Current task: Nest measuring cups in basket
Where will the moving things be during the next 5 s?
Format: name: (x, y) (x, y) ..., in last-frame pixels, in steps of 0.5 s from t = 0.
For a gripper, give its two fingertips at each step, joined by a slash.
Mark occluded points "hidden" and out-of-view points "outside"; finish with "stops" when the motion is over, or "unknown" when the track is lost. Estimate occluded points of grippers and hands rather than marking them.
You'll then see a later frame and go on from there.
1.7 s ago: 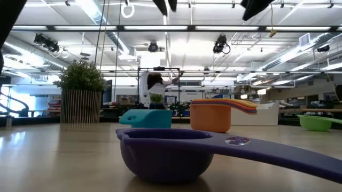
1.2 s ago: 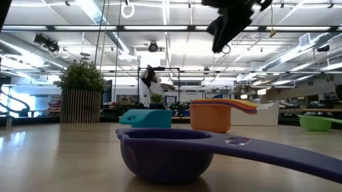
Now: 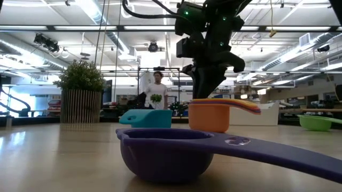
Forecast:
robot's right gripper: (198, 103)/(195, 102) (196, 104)/(194, 103) (197, 104)/(196, 104) (196, 90)/(196, 90) (208, 92)/(206, 92) (239, 95)/(233, 97) (241, 94)/(234, 96) (237, 95)/(235, 96) (234, 93)/(225, 97) (238, 101)/(229, 104) (237, 100)/(229, 104)

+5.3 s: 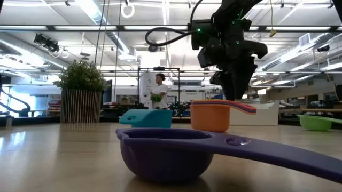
yellow measuring cup: (219, 108) (219, 108) (219, 108) (219, 108) (221, 108) (221, 108) (221, 108) (221, 108) (222, 101) (224, 103) (228, 93)
coral red measuring cup: (217, 111) (217, 111) (217, 111) (217, 111) (217, 111) (217, 111) (217, 111) (217, 111) (217, 111) (208, 110) (211, 112)
blue-violet measuring cup: (216, 114) (216, 114) (216, 114) (216, 114) (216, 114) (216, 114) (216, 114) (216, 114) (217, 114) (209, 114) (212, 115)
robot's right gripper: (238, 98)/(230, 103) (237, 99)/(230, 104) (236, 101)/(234, 102) (235, 102)/(231, 104) (245, 98)/(236, 103) (244, 93)/(237, 101) (240, 92)/(234, 101) (245, 95)/(238, 108) (254, 109)/(249, 118) (250, 113)/(250, 113) (248, 107)/(247, 107)

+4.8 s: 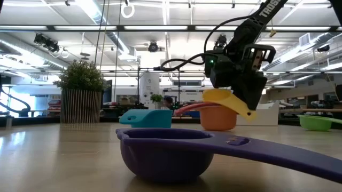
yellow measuring cup: (224, 102) (233, 79) (268, 59) (301, 78) (309, 106) (309, 122) (307, 127) stops
robot's left gripper: outside outside outside outside outside outside outside (118, 44)/(122, 42) (152, 57)/(159, 54) (164, 84)/(175, 80) (162, 118)/(174, 117)
robot's right gripper: (250, 109)/(250, 110) (248, 88)/(248, 88) (307, 51)/(307, 51) outside outside outside outside outside outside stops

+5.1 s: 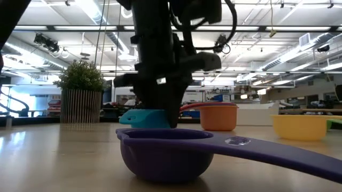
teal measuring cup: (148, 121) (138, 99) (159, 82) (180, 65) (199, 56) (212, 82) (212, 87) (212, 93) (210, 99) (209, 106) (209, 110)
robot's left gripper: (161, 125)/(172, 126) (154, 109)/(154, 109) (192, 33)/(192, 32) (204, 50)/(204, 49) (215, 55)/(215, 55) (221, 84)/(221, 84) (217, 94)/(217, 94) (217, 102)/(217, 102) (213, 94)/(212, 93) (210, 93)/(210, 93) (207, 81)/(207, 81)

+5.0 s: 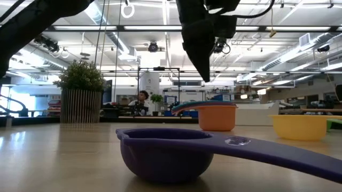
yellow measuring cup: (307, 127) (307, 127) (307, 127) (307, 127) (307, 127) (301, 120) (286, 102) (271, 84) (231, 49) (205, 66) (208, 85)
robot's left gripper: (207, 81)/(207, 81) (194, 23)/(194, 23) outside outside outside outside outside outside outside outside outside
robot's right gripper: outside outside (280, 6)/(280, 6) (303, 45)/(306, 49) (299, 83)/(301, 88) (300, 120)/(300, 121) (294, 136)/(294, 136) (279, 115)/(280, 115) (227, 60)/(228, 60) (221, 73)/(222, 73) (228, 94)/(229, 94)

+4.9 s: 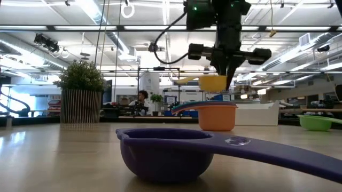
yellow measuring cup: (207, 83) (210, 93) (213, 101) (212, 100) (210, 100) (205, 97) (209, 102) (215, 107) stops
robot's left gripper: outside outside outside outside outside outside outside outside outside (219, 11)/(219, 11) (240, 80)/(240, 80)
robot's right gripper: (224, 90)/(225, 90) (226, 101)/(227, 101) (224, 102)/(231, 103) (226, 103)/(228, 103) (220, 101)/(227, 102) (216, 94)/(223, 95) (220, 89)/(227, 90) (228, 73)/(234, 74) outside/(241, 1) outside outside

